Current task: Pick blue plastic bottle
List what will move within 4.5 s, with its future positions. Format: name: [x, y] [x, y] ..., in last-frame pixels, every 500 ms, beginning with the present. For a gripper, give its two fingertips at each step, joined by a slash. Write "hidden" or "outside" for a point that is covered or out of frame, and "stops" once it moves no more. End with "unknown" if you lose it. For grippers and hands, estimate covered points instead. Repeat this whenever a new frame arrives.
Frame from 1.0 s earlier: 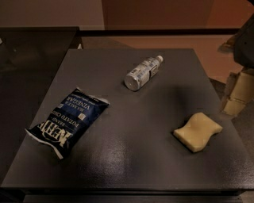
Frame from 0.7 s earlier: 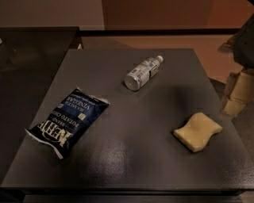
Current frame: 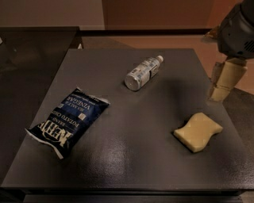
plastic bottle with blue and white label: [144, 73] [144, 73] [144, 73] [144, 73] [144, 73] [144, 73] [144, 73] [144, 72] [145, 69] [148, 59]
robot gripper: [213, 103]/[202, 40] [195, 90]/[177, 34] [181, 84]/[159, 35] [169, 82]/[144, 39] [158, 79]/[129, 44] [158, 80]/[126, 48] [156, 80]/[131, 58] [153, 78]/[137, 65] [153, 75]/[139, 61] [157, 65]/[141, 51]

